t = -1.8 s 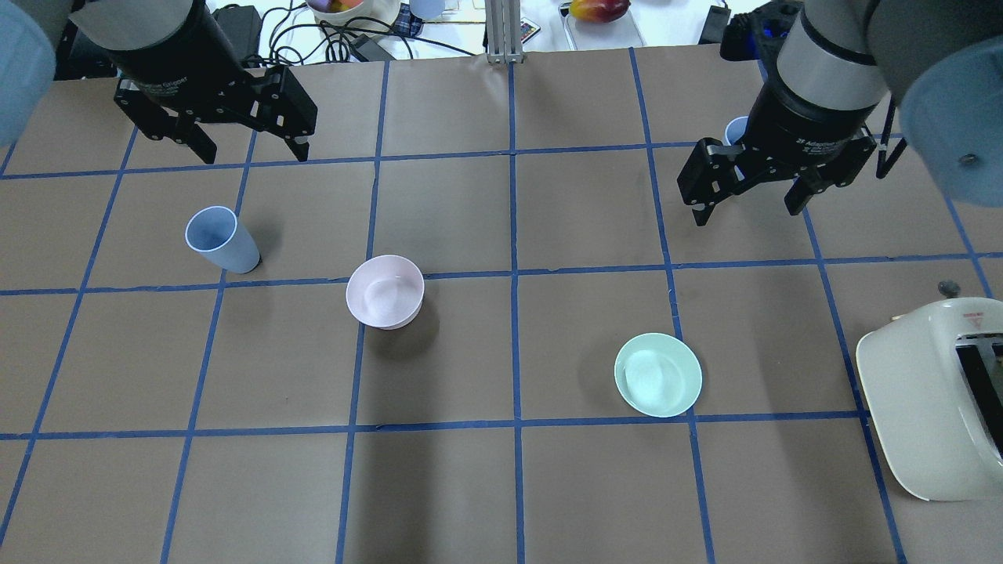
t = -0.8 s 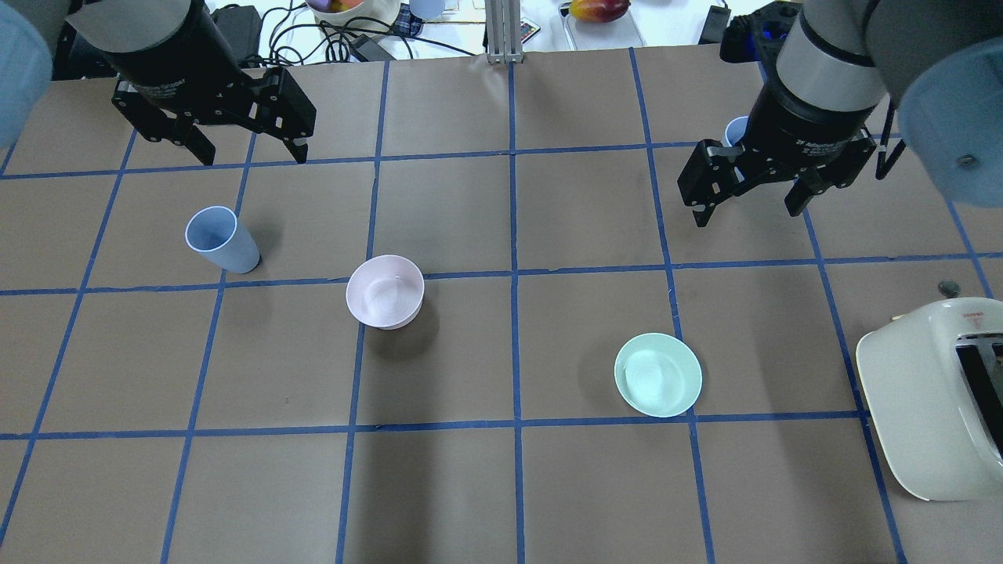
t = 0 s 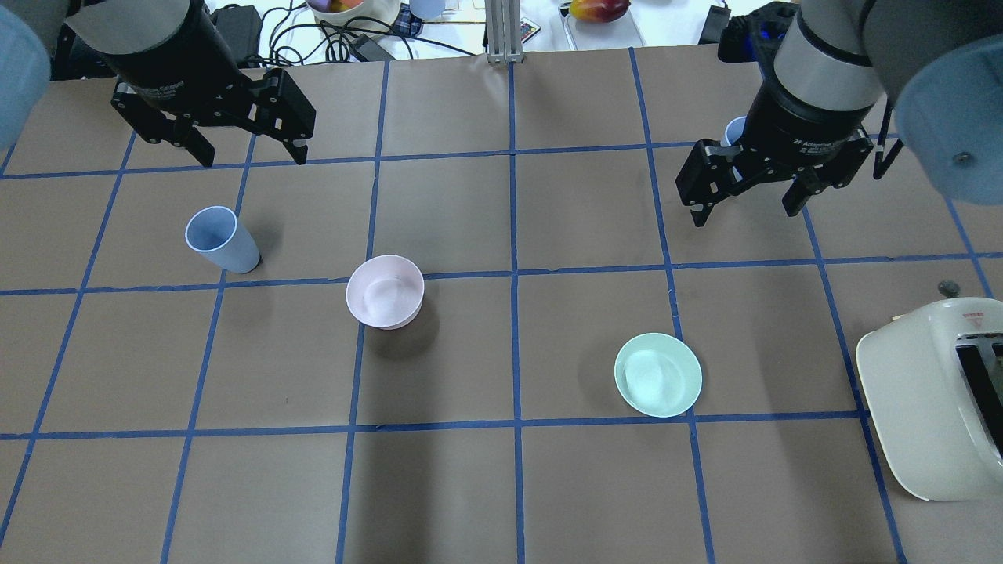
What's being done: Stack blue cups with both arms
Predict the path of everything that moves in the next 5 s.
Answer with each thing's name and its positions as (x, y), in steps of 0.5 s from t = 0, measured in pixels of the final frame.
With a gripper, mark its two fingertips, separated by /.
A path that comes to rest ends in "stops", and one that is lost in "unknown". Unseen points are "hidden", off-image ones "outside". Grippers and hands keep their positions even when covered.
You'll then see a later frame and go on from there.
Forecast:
blue cup: (223, 240) (223, 240) (223, 240) (223, 240) (223, 240) (223, 240) (223, 240) (223, 239) (223, 218) (256, 195) (362, 171)
robot's left gripper: (216, 160)/(300, 157) (215, 160)/(300, 157) (207, 163)/(292, 160) (194, 161)/(267, 163) (198, 185)/(259, 187) (210, 210)/(265, 211) (216, 221)/(267, 222) (228, 228)/(258, 228) (235, 216)/(238, 216) (271, 178)/(273, 178) (383, 147)/(386, 146)
robot's right gripper: (699, 219)/(783, 210) (700, 218)/(784, 209) (700, 217)/(784, 208) (698, 218)/(781, 209) (697, 219)/(781, 210) (697, 219)/(781, 210) (697, 220)/(780, 211) (699, 207)/(780, 199) (759, 162)/(834, 159) (776, 126)/(843, 119) (766, 115)/(822, 104)

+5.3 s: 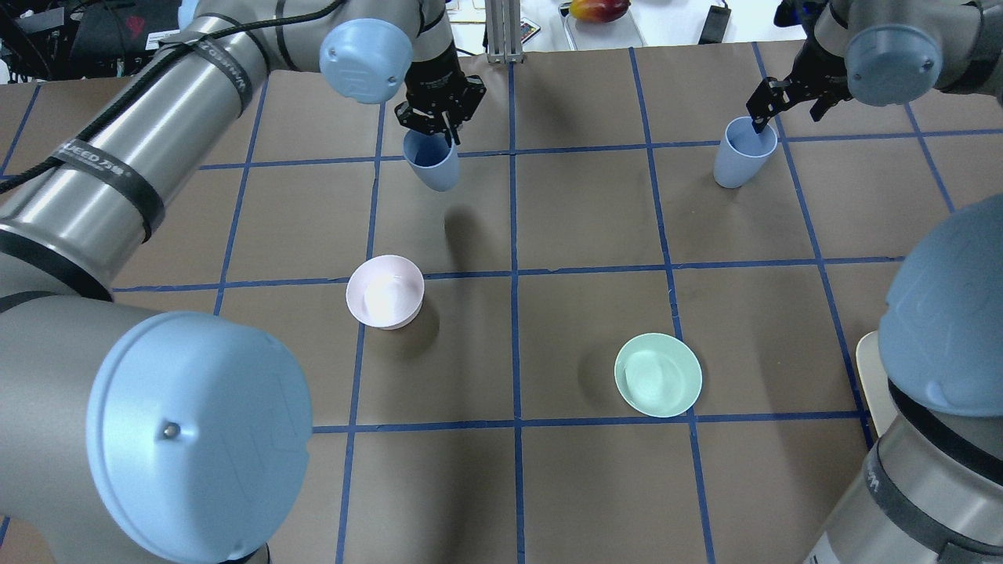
blue cup: (433, 160) (464, 161) (494, 163) (506, 160) stops
blue cup: (743, 152) (743, 152) (743, 152) (747, 152) (749, 128) (680, 103) (603, 101) (532, 108) (521, 111) (509, 113) (503, 114)
robot's left gripper: (448, 141)/(450, 140) (512, 154)/(515, 153) (520, 147)/(522, 146) (519, 149)/(527, 146) (467, 126)/(520, 104) (353, 145)/(430, 122) (271, 241)/(362, 222) (276, 208)/(359, 193) (274, 180)/(356, 168) stops
robot's right gripper: (760, 125)/(814, 114) (751, 144)/(803, 135) (746, 155)/(794, 147) (760, 153)/(772, 151) (769, 132)/(771, 131) (712, 103)/(715, 103) (607, 110)/(610, 111) (560, 115)/(563, 115) (544, 113)/(546, 113) (529, 117)/(532, 117) (531, 121)/(534, 121)

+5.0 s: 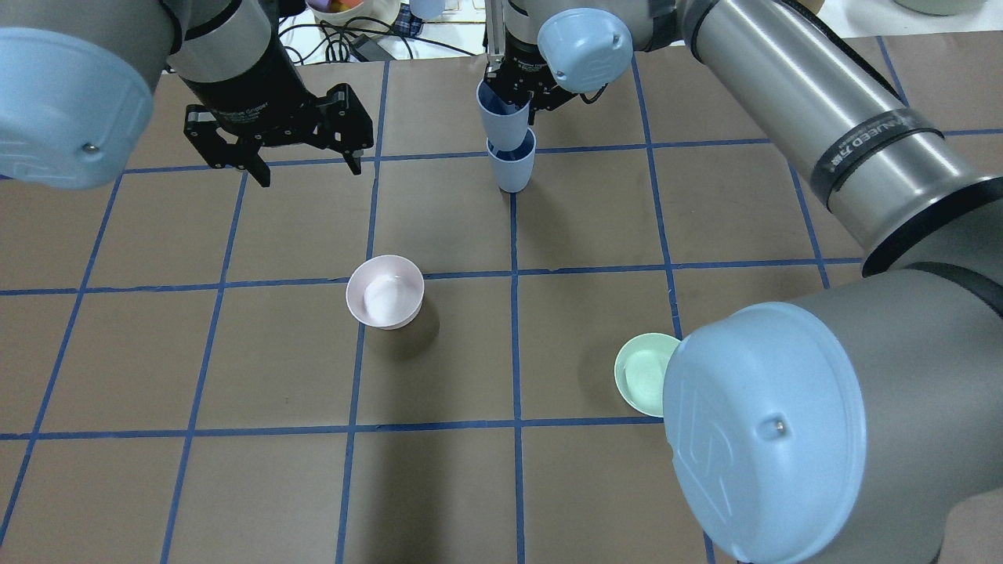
blue cup: (503, 114) (508, 119) (509, 128) stops
robot's right gripper: (531, 121)/(534, 122) (535, 124)/(537, 124) (518, 118)/(553, 123) (537, 90)/(598, 99) (614, 79)/(689, 85) (655, 133)/(737, 135) (673, 161)/(757, 163) (691, 160)/(776, 158) (694, 165)/(781, 163) (708, 171)/(795, 170) (705, 147)/(791, 148)

